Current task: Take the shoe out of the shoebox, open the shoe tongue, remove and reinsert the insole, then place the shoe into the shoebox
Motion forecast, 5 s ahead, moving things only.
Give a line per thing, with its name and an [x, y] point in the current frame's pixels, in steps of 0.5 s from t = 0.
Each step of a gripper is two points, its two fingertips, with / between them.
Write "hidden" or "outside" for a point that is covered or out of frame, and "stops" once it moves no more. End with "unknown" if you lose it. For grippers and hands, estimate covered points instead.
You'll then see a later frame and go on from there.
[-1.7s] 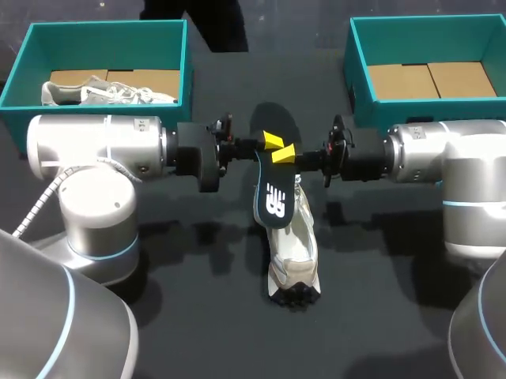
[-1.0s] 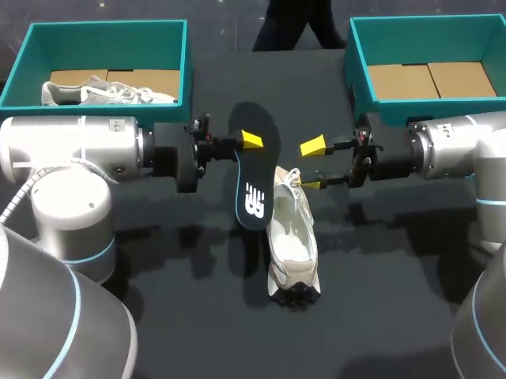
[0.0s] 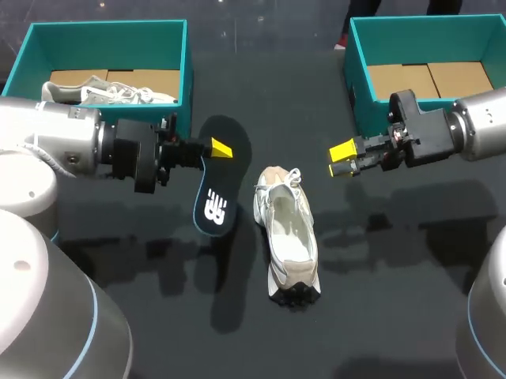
black insole: [221, 174] [223, 195] [225, 215] [234, 239] [247, 254] [262, 253] [277, 252] [279, 252] [278, 253] [279, 253] [285, 253]
robot's left gripper: [230, 156]/[230, 159] [235, 177]/[235, 180] [234, 193]/[233, 195] [248, 224]/[248, 227] [258, 253]/[257, 256] [272, 257]/[271, 261] [277, 247]/[277, 251] [281, 248]/[280, 251] stops
robot's right gripper: [330, 158]/[329, 171] [345, 175]/[346, 169] [354, 187]/[355, 174] [370, 216]/[372, 192] [370, 236]/[370, 203] [365, 255]/[365, 217] [352, 263]/[346, 223] [336, 263]/[331, 224] [329, 267]/[323, 228] stops

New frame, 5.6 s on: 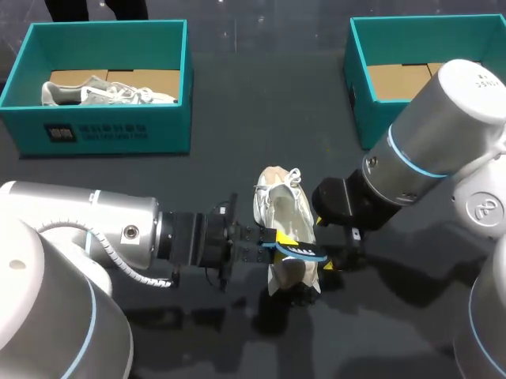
black insole: [294, 253] [298, 246] [305, 239] [309, 238] [311, 237] [308, 235] [305, 235] [301, 238] [296, 238] [297, 241] [297, 243]
robot's left gripper: [295, 248]/[295, 251] [302, 245]/[301, 248] [310, 241]/[310, 245] [315, 242]/[314, 245] [319, 239]/[319, 242] [311, 237]/[311, 240] [310, 238]/[310, 241] [303, 238]/[303, 240] [297, 237]/[298, 240] [299, 233]/[300, 240] [303, 228]/[304, 242]

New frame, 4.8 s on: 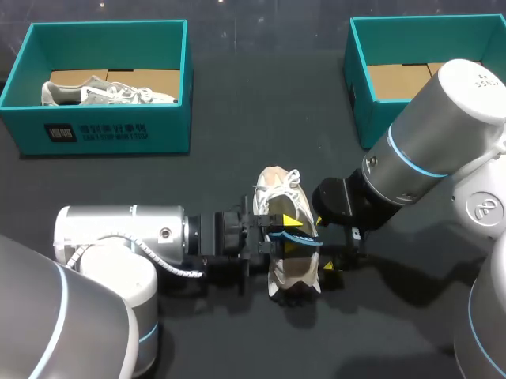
black insole: [297, 242] [298, 243] [294, 236] [293, 232] [293, 230] [293, 230] [291, 227] stops
robot's left gripper: [301, 229]/[301, 240] [304, 230]/[305, 244] [301, 242]/[301, 245] [299, 235]/[300, 238] [300, 232]/[301, 241] [303, 233]/[304, 246] [304, 240]/[304, 243] [298, 238]/[298, 241] [300, 238]/[300, 241] [306, 234]/[307, 248] [304, 240]/[304, 243]

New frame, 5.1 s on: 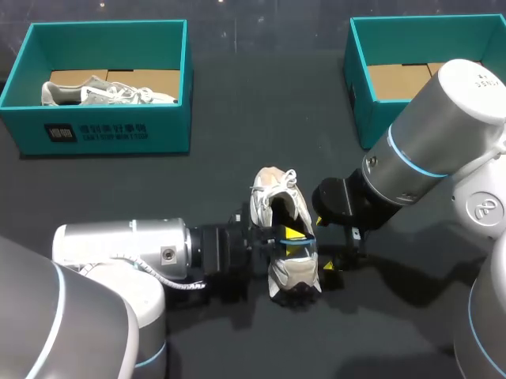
robot's left gripper: [303, 239]/[303, 242] [306, 236]/[306, 240] [309, 233]/[309, 247] [304, 241]/[304, 244] [306, 235]/[306, 242] [307, 241]/[307, 244] [304, 242]/[304, 245] [306, 235]/[304, 253] [300, 233]/[298, 253] [287, 235]/[283, 255] [262, 230]/[256, 250]
robot's right gripper: [328, 269]/[321, 230] [328, 269]/[321, 230] [328, 269]/[321, 230] [328, 269]/[321, 230] [328, 269]/[321, 230] [328, 269]/[321, 230] [328, 269]/[321, 230] [328, 269]/[321, 230] [336, 267]/[329, 227] [368, 267]/[363, 227] [402, 265]/[397, 224]

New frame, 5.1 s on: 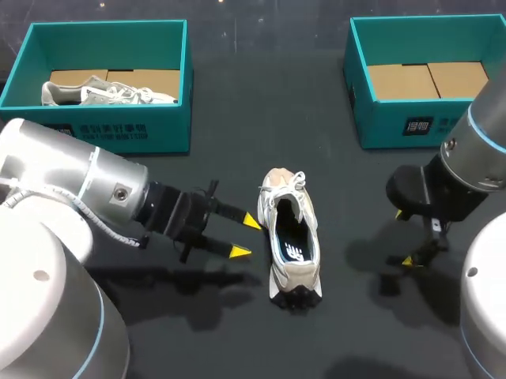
robot's left gripper: [258, 231]/[250, 251] [228, 232]/[218, 246] [200, 214]/[200, 214] [205, 224]/[205, 224] [229, 221]/[229, 221] [249, 223]/[249, 223] [272, 236]/[272, 236] [281, 244]/[280, 244] [284, 252]/[284, 252] [290, 251]/[290, 251] [283, 261]/[283, 261]
robot's right gripper: [406, 265]/[400, 224] [410, 266]/[404, 224] [410, 265]/[404, 224] [410, 266]/[404, 224] [410, 266]/[404, 224] [410, 266]/[404, 224] [432, 263]/[425, 222] [438, 267]/[431, 225] stops

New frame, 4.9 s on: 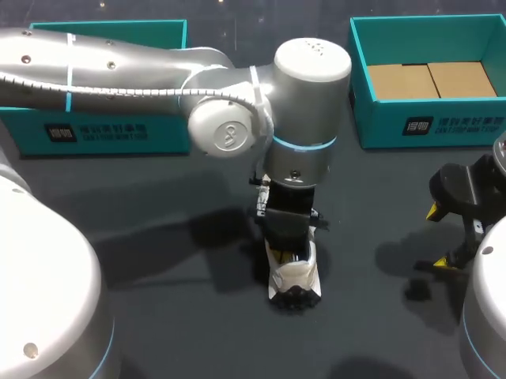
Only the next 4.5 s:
robot's left gripper: [280, 258]/[280, 258] [296, 261]/[296, 261] [282, 271]/[282, 271] [300, 264]/[300, 264] [293, 263]/[293, 263] [303, 247]/[303, 247] [292, 235]/[285, 236] [297, 237]/[284, 239] [300, 238]/[289, 239] [304, 235]/[286, 236]

